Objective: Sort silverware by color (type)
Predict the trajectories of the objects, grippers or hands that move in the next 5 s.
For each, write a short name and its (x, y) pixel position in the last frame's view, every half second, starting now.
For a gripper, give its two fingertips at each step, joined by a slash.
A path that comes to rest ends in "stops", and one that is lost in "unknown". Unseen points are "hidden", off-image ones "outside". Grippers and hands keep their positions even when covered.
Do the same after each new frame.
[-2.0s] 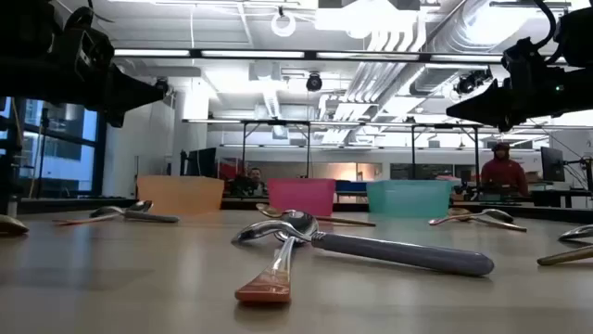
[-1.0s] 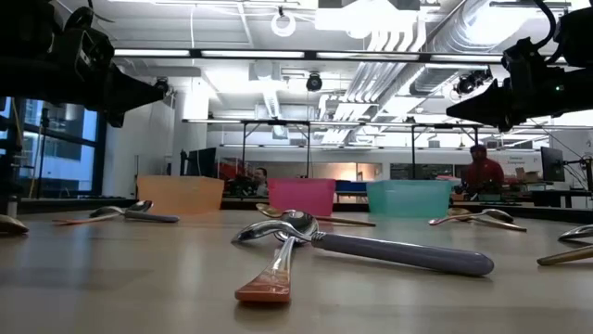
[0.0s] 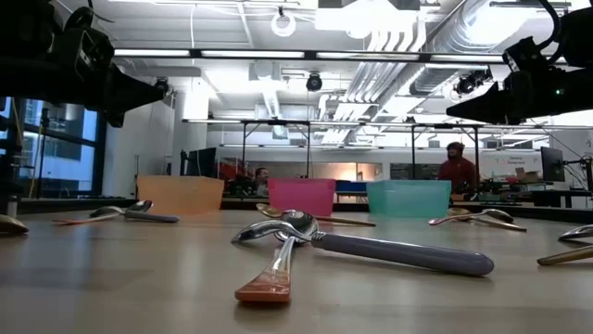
gold spoon: (315, 217) (315, 217) (315, 217) (315, 217) (315, 217) (315, 217) (315, 217) (317, 216) (321, 194) (325, 157) (320, 140)
robot's right gripper: (448, 113)/(448, 113) (450, 68)/(450, 68) (432, 110)/(432, 110) (405, 137)/(405, 137) (334, 149)/(334, 149) (299, 204)/(307, 206) (308, 216)/(313, 217) (318, 225)/(320, 224) (318, 225)/(319, 225) (309, 171)/(310, 171) (316, 139)/(316, 140)

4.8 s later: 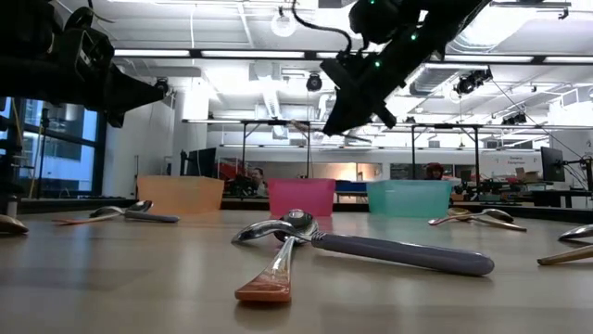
gold spoon: (331, 133) (304, 152) (345, 144) (384, 158) (404, 184) (409, 198) (411, 207) hidden hidden hidden hidden
robot's right gripper: (324, 133)/(324, 133) (300, 154)/(300, 155) (337, 141)/(337, 141) (389, 158)/(389, 158) (404, 181)/(404, 181) (403, 201)/(403, 201) (404, 204)/(406, 204) (402, 194)/(406, 194) (354, 140)/(354, 140) (330, 129)/(330, 129) (373, 138)/(373, 138)

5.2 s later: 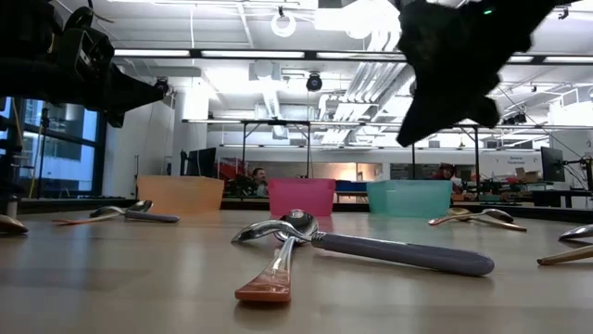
silver spoon with grey handle: (363, 247) (363, 247) (363, 247) (363, 247) (361, 242) (359, 240) (350, 221) (271, 217) (223, 216) (260, 221) (262, 221)
robot's right gripper: (401, 144)/(401, 144) (369, 137)/(369, 137) (318, 182)/(339, 191) (322, 241)/(339, 241) (333, 252)/(345, 249) (341, 254)/(342, 254) (331, 218)/(332, 218) (299, 156)/(299, 156) (240, 148)/(240, 148) (256, 189)/(258, 190) (236, 227)/(240, 226)

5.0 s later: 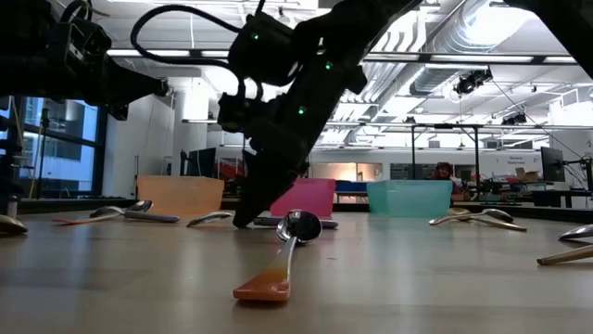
silver spoon with grey handle: (262, 221) (252, 221) (226, 145) (200, 70) (208, 54) (203, 42) (201, 36) (210, 75) (194, 125) (189, 170) hidden
robot's left gripper: (162, 87)/(161, 86) (162, 95)/(162, 95) (165, 70)/(164, 70) (162, 68)/(161, 66) (177, 66)/(169, 56) (207, 47)/(199, 34) (218, 35)/(217, 32) (225, 80)/(225, 79) (198, 131)/(199, 131) (193, 177)/(194, 177) (182, 197)/(185, 196)
robot's right gripper: (236, 227)/(240, 226) (228, 228)/(228, 228) (195, 136)/(195, 136) (194, 46)/(194, 46) (199, 29)/(199, 29) (190, 11)/(190, 11) (195, 8)/(195, 8) (216, 43)/(219, 49) (261, 87)/(261, 87) (280, 98)/(280, 98) (280, 96)/(280, 96)

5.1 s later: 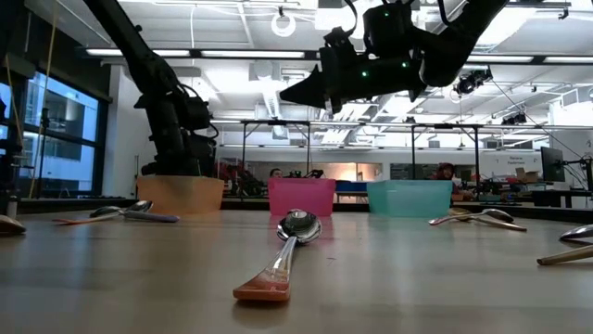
robot's left gripper: (182, 197)/(186, 196) (191, 159)/(191, 158) (196, 115)/(196, 115) (184, 119)/(184, 119) (184, 119)/(184, 119) (184, 121)/(184, 121) (183, 123)/(183, 123) (184, 122)/(183, 122) (183, 123)/(183, 123) (182, 127)/(182, 127) (181, 130)/(181, 130)
robot's right gripper: (280, 96)/(280, 96) (280, 101)/(280, 101) (273, 98)/(273, 98) (240, 115)/(240, 115) (91, 150)/(107, 162) outside outside outside outside outside outside

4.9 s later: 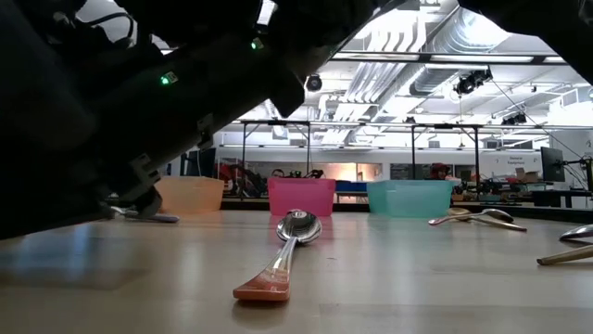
spoon with red handle: hidden (5, 248) (5, 248) (11, 240) (15, 239) (20, 235) (44, 225) (39, 225) (39, 225) (63, 214) (172, 170)
dark gold spoon: hidden (3, 225) (3, 225) hidden hidden hidden (15, 222) stops
robot's right gripper: outside outside outside outside outside (1, 228)/(3, 228) (94, 158)/(94, 158) (19, 181)/(50, 184) (42, 238)/(54, 236) (57, 213)/(57, 213) (197, 170)/(197, 170)

